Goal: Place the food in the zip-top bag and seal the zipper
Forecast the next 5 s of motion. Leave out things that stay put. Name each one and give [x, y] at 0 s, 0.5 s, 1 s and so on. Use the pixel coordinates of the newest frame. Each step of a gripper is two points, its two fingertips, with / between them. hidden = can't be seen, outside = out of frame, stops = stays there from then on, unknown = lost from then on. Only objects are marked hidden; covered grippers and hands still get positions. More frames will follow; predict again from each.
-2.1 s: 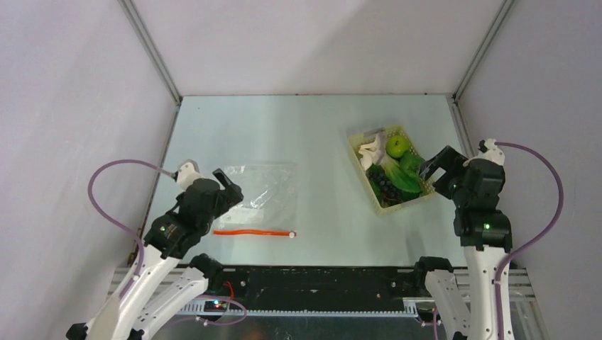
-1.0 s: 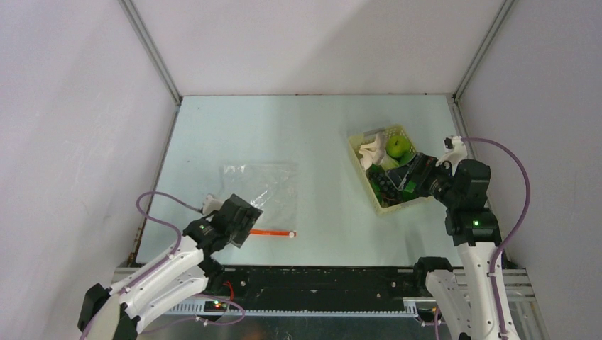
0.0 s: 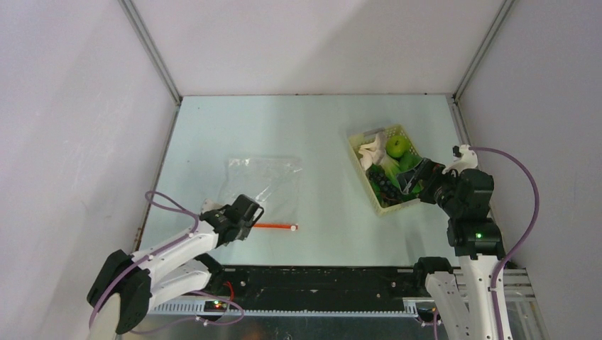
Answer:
clear zip-top bag with orange zipper: [262, 193] [270, 191] [293, 188] [304, 191] [311, 191] [313, 193] [313, 191] [316, 186] [322, 170] [316, 172] [310, 173]
left gripper: [250, 217]/[254, 224] [255, 212]/[256, 218] [264, 201]/[267, 206] [274, 200]/[276, 205] [280, 202]/[280, 207] [281, 202]/[282, 207] [279, 196]/[285, 203] [256, 166]/[291, 184] [234, 159]/[279, 173] [251, 157]/[286, 177] [270, 155]/[293, 181]
right gripper: [397, 178]/[406, 194] [388, 183]/[399, 201] [327, 222]/[342, 238] [295, 216]/[309, 236] [289, 213]/[303, 232] [287, 219]/[300, 236] [297, 211]/[302, 220] [305, 205]/[310, 213] [309, 185]/[317, 194] [305, 186]/[313, 196] [301, 188]/[309, 197]

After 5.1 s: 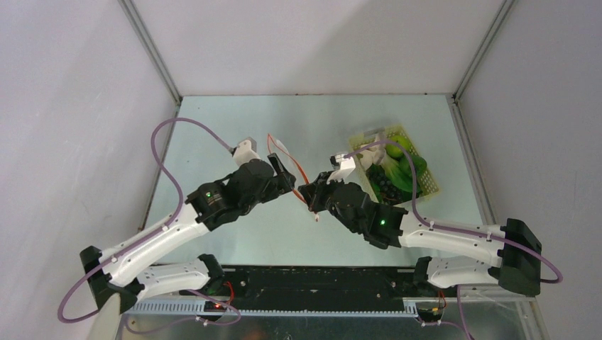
clear zip-top bag with orange zipper: [309, 174] [300, 176] [288, 179] [290, 192] [301, 200] [310, 198] [313, 199] [310, 201] [293, 195] [273, 187] [273, 191]
left gripper: [274, 155]/[294, 182] [278, 164]/[288, 180] [274, 164]/[277, 172] [285, 174]/[283, 181] [291, 187]/[287, 194] [291, 193]/[287, 200] [291, 193]/[288, 200] [288, 196]/[285, 203] [280, 186]/[276, 192] [272, 172]/[267, 176] [277, 175]/[271, 179]
right gripper: [300, 188]/[308, 197] [305, 184]/[312, 194] [315, 178]/[320, 188] [309, 191]/[314, 204] [317, 186]/[322, 201] [335, 179]/[338, 192] [341, 182]/[343, 194] [335, 183]/[339, 197] [341, 172]/[347, 188] [354, 157]/[359, 174] [373, 146]/[375, 160]

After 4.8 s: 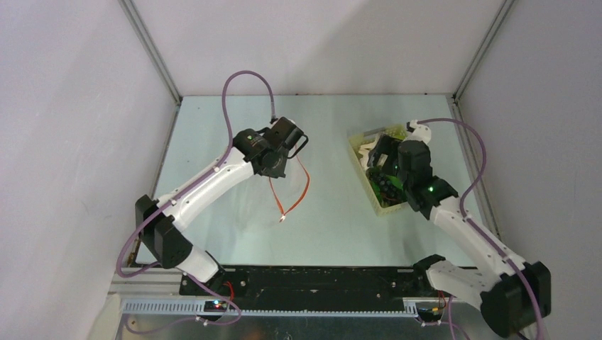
white oyster mushroom: [371, 153] [371, 154] [372, 155] [374, 155] [380, 148] [363, 154] [335, 165] [310, 173] [304, 180] [305, 184] [300, 195]
right gripper: [373, 150]/[371, 166] [374, 140]/[380, 153] [375, 139]/[384, 147] [380, 141]/[386, 146] [389, 136]/[393, 141] [374, 137]/[378, 144] [346, 141]/[352, 151] [317, 147]/[324, 159] [310, 155]/[316, 164] [307, 161]/[313, 171] [294, 172]/[301, 187]

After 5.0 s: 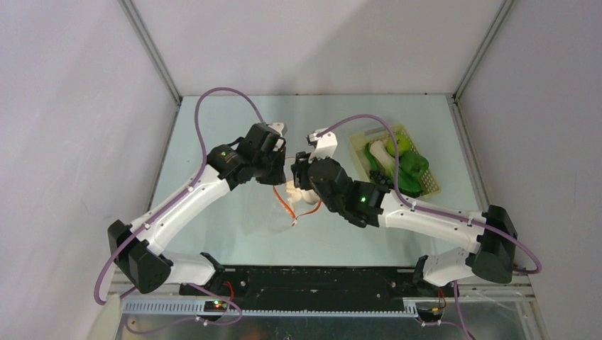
white oyster mushroom: [301, 194] [280, 199] [277, 200] [277, 200] [278, 200] [278, 200] [279, 200] [279, 201] stops
bunch of dark grapes: [384, 185] hidden [384, 185] [384, 185] [386, 186] [387, 187] [390, 189] [393, 179] [359, 168] [311, 181] [302, 194]
right gripper: [294, 172]/[301, 187] [294, 170]/[300, 188] [348, 153]/[349, 170] [370, 162]/[379, 177] [373, 171]/[387, 187] [377, 178]/[389, 188] [385, 178]/[392, 184] [390, 167]/[396, 175] [354, 154]/[363, 167] [305, 167]/[313, 178] [294, 168]/[306, 182]

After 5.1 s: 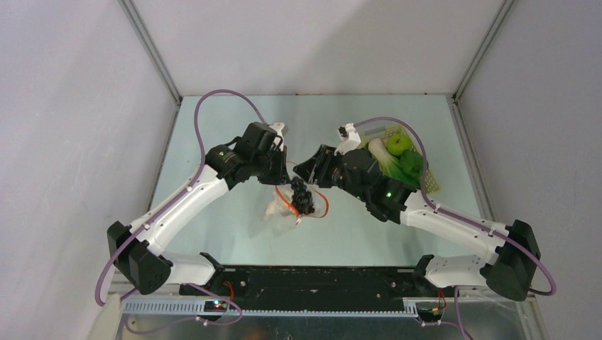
bunch of dark grapes: [301, 196] [283, 212] [285, 213] stops
green bell pepper: [411, 163] [411, 163] hidden [411, 164] [410, 164] [410, 164] [409, 165] [407, 169] [406, 173] [404, 176] [404, 181]
right gripper: [293, 168]/[307, 182] [296, 167]/[312, 183] [362, 144]/[362, 159] [406, 151]/[418, 167] [402, 149]/[417, 165] [400, 148]/[416, 163] [397, 150]/[414, 164] [394, 155]/[411, 166] [393, 159]/[410, 169] [392, 162]/[409, 173] [394, 166]/[410, 175]

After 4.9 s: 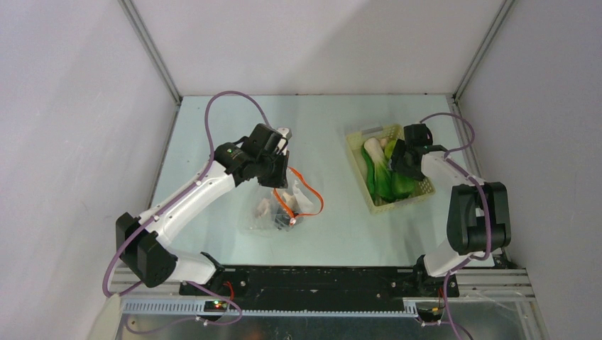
clear zip-top bag with orange zipper: [282, 202] [282, 202] [282, 202] [282, 202] [281, 202] [280, 201] [278, 201] [282, 197] [281, 196] [280, 195] [297, 191]
white oyster mushroom: [277, 205] [277, 205] [277, 205] [277, 205] [276, 205] [273, 205] [270, 205] [275, 203] [274, 202] [271, 202] [298, 214]
bunch of dark grapes: [285, 217] [285, 217] [285, 217] [284, 217] [283, 216] [282, 216] [278, 216] [282, 213] [282, 213] [280, 212] [303, 221]
green bell pepper: [404, 181] [404, 178] [403, 170] [348, 179] [304, 190] [296, 198] stops
right gripper: [393, 166]/[410, 176] [401, 163]/[410, 170] [398, 150]/[409, 162] [337, 158]/[353, 171] [293, 169]/[308, 181] [286, 176]/[300, 189] [284, 176]/[295, 189] [299, 190]/[307, 201] [314, 198]/[316, 211] [317, 199]/[319, 209] [315, 187]/[321, 195]

